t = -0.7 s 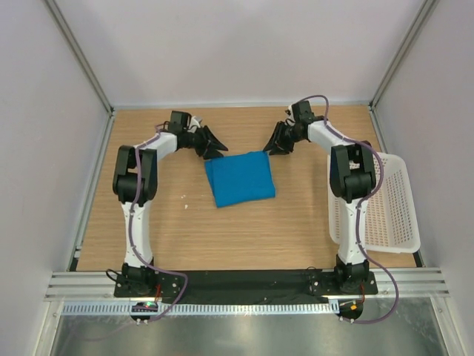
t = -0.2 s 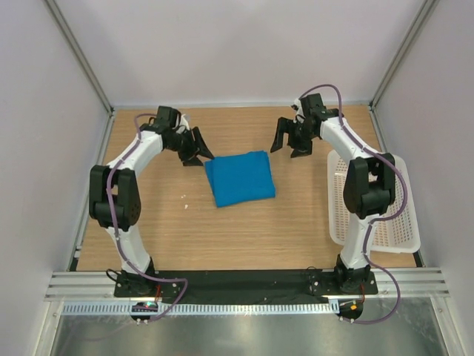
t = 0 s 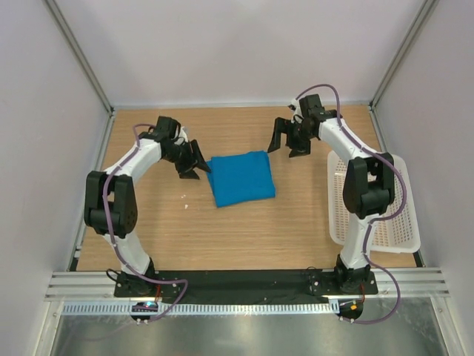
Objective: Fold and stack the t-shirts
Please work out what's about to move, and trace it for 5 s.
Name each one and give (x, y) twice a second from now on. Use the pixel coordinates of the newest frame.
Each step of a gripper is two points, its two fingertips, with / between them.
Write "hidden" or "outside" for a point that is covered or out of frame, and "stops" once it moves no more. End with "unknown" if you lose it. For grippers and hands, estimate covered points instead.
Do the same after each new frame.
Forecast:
folded blue t-shirt: (240, 178) (240, 178) (241, 177) (243, 176) (267, 160) (303, 140) (328, 130) (340, 125) (342, 123) stops
robot's left gripper: (200, 177)/(210, 171) (193, 194)/(203, 188) (188, 196)/(199, 190) (188, 200)/(199, 195) (187, 210)/(198, 205) (189, 218)/(199, 213) (189, 223)/(199, 218) (187, 226)/(196, 221) (185, 228)/(194, 223) (185, 226)/(194, 221) (187, 211)/(197, 204)
robot's right gripper: (269, 152)/(288, 156) (259, 154)/(273, 157) (255, 155)/(266, 156) (259, 161)/(260, 161) (283, 139)/(283, 139) (333, 125)/(333, 125) (346, 116)/(346, 116) (362, 105)/(362, 105) (360, 107)/(360, 107) (352, 104)/(374, 99) (256, 118)/(281, 111)

